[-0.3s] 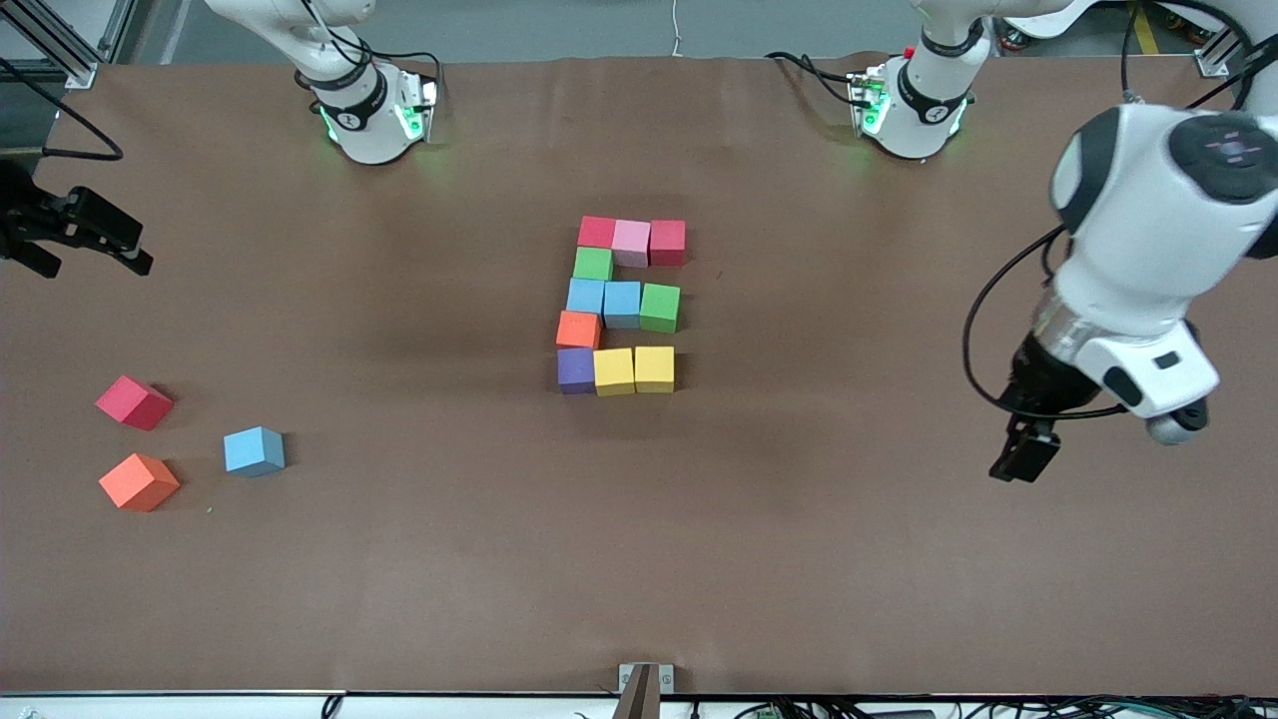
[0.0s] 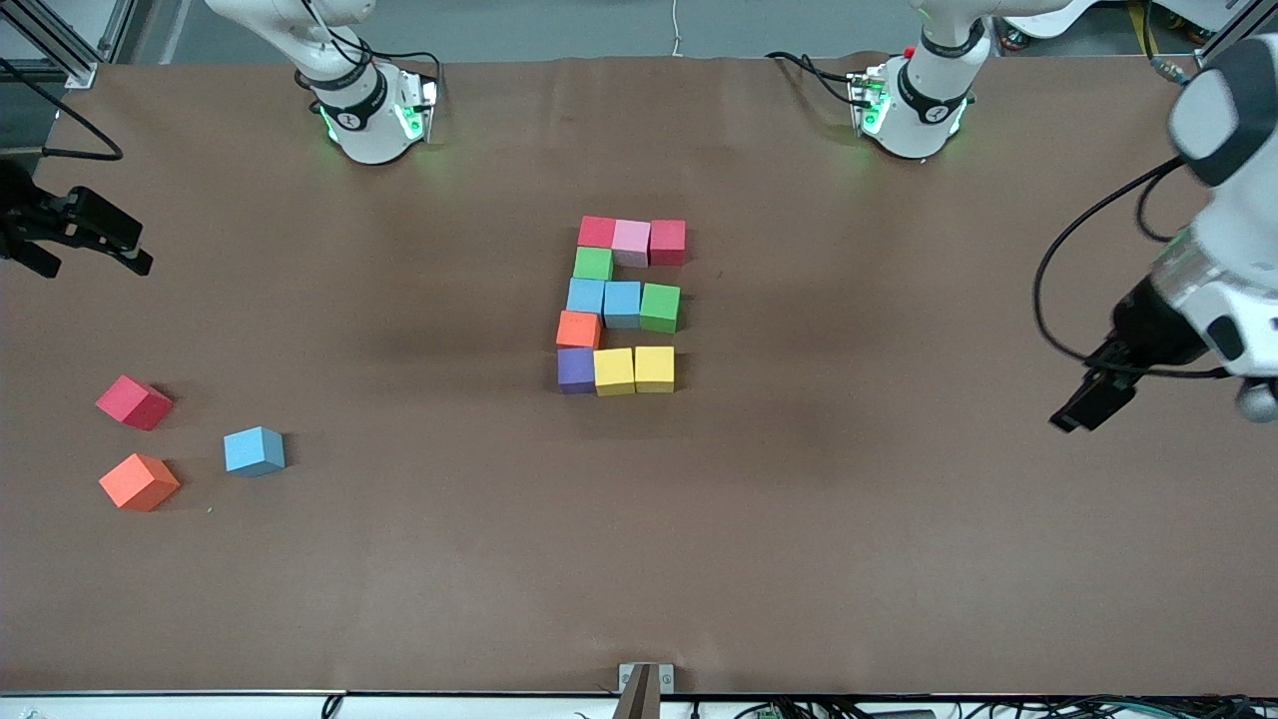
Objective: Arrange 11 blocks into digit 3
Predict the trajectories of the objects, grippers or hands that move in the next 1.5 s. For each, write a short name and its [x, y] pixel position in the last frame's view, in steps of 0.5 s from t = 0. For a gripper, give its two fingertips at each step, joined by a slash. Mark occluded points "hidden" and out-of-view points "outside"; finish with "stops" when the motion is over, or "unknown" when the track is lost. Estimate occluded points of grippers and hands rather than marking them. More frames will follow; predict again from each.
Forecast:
robot's left gripper: [1055, 429]/[1084, 375] [1093, 348]/[1159, 325] [1104, 309]/[1184, 302] [1108, 252]/[1193, 251]

